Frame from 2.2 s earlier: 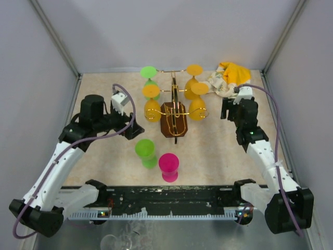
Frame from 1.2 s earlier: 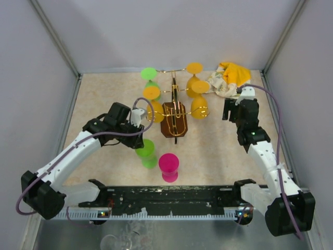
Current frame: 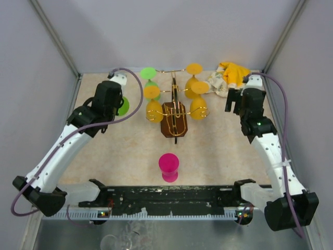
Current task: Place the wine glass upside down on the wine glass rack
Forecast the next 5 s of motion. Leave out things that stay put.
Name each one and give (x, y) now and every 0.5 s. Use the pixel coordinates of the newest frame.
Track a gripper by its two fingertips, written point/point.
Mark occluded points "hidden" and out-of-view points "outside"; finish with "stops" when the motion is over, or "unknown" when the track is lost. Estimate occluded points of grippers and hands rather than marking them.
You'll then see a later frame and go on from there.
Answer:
green wine glass: (118, 104) (128, 69) (153, 64) (161, 68) (163, 69) (166, 71) (170, 69) (175, 64) (185, 61) (229, 79) (225, 119)
robot's left gripper: (110, 102)/(110, 102) (122, 63)/(122, 63) (145, 71)/(145, 71) (148, 77)/(148, 77) (150, 78)/(150, 78) (152, 79)/(152, 79) (153, 80)/(153, 80) (156, 81)/(159, 82) (146, 72)/(169, 84) (127, 49)/(148, 57) (116, 68)/(136, 73)
robot's right gripper: (230, 101)/(250, 103) (229, 96)/(249, 99) (203, 66)/(217, 66) (182, 60)/(189, 59) (171, 59)/(176, 58) (169, 58)/(173, 57) (168, 53)/(169, 53) (169, 50)/(170, 50) (186, 36)/(188, 35) (233, 61)/(236, 61) (223, 105)/(225, 104)

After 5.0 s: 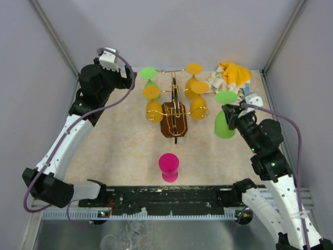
green wine glass: (225, 119) (214, 127) (205, 133) (200, 130) (202, 128) (206, 126) (212, 128) (213, 129) (214, 129) (212, 131) (211, 130)
orange wine glass: (153, 106) (153, 106) (153, 106) (154, 106) (155, 107) (156, 108) (159, 110) stops
robot's right gripper: (224, 104)/(226, 103) (210, 121)/(212, 120) (203, 122)/(204, 121) (199, 117)/(201, 116) (200, 116)/(201, 115) (206, 113)/(208, 113) (212, 113)/(213, 112) (213, 115)/(214, 115) (217, 116)/(218, 116) (213, 120)/(215, 119) (212, 123)/(220, 120)

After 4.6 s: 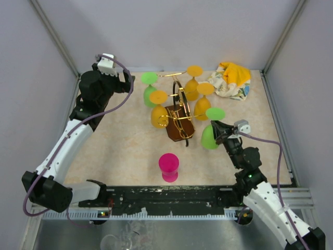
green wine glass: (211, 132) (211, 129) (213, 125) (211, 123) stops
pink wine glass: (169, 167) (169, 167) (169, 167) (169, 167) (169, 167) (169, 167) (168, 167) (166, 165) (167, 159) (181, 144) (195, 117)
robot's left gripper: (115, 72)/(134, 76) (115, 72)/(134, 76) (112, 75)/(132, 78) (129, 69)/(147, 81) (155, 111)/(166, 128) (150, 141)/(163, 152) (156, 155)/(165, 162) (159, 161)/(159, 161) (153, 149)/(153, 149) (176, 145)/(176, 145) (178, 105)/(178, 105)
robot's right gripper: (212, 120)/(214, 119) (215, 122)/(224, 120) (239, 121)/(252, 125) (244, 114)/(259, 120) (248, 106)/(264, 112) (249, 103)/(266, 109) (249, 100)/(268, 106) (248, 100)/(267, 106) (247, 99)/(266, 105) (239, 98)/(258, 102) (247, 88)/(265, 95)

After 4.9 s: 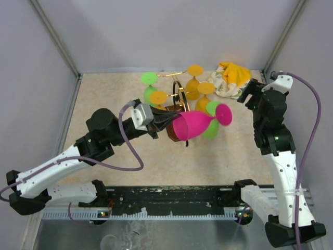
pink wine glass: (198, 122) (179, 73) (173, 64) (178, 71) (184, 75) (185, 76) (190, 71) (193, 80) (190, 105) (188, 132) (182, 138)
robot's left gripper: (181, 113)/(181, 113) (167, 73)/(167, 73) (159, 75)/(159, 75) (164, 79)/(164, 79) (169, 83)/(169, 83) (169, 83)/(169, 83) (162, 86)/(172, 93) (156, 54)/(166, 60) (148, 54)/(158, 59) (143, 54)/(154, 59) (140, 57)/(151, 61)
robot's right gripper: (246, 88)/(264, 95) (230, 80)/(247, 85) (214, 67)/(220, 67) (203, 67)/(203, 65) (194, 64)/(195, 62) (194, 58)/(194, 58) (198, 56)/(198, 56) (209, 57)/(210, 56) (197, 86)/(198, 85) (185, 119)/(186, 118) (179, 128)/(180, 127)

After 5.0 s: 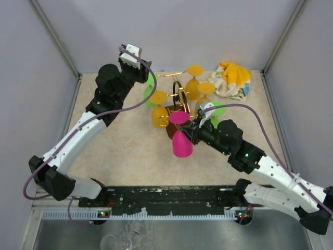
pink wine glass: (182, 138) (177, 136) (174, 136) (169, 136) (165, 137) (163, 139) (164, 137) (164, 137) (167, 137) (170, 137) (163, 137)
robot's left gripper: (140, 57)/(151, 61) (139, 57)/(149, 61) (138, 58)/(148, 62) (135, 57)/(146, 61) (135, 58)/(146, 62) (135, 59)/(146, 64) (135, 60)/(146, 64) (134, 59)/(145, 64) (134, 59)/(145, 63) (131, 59)/(147, 65) (125, 52)/(144, 57)
robot's right gripper: (179, 126)/(180, 125) (173, 125)/(174, 124) (172, 125)/(174, 124) (167, 126)/(169, 125) (161, 127)/(163, 126) (161, 128)/(162, 127) (161, 128)/(162, 127) (161, 129)/(162, 128) (159, 130)/(160, 129) (166, 133)/(173, 126) (173, 138)/(188, 125)

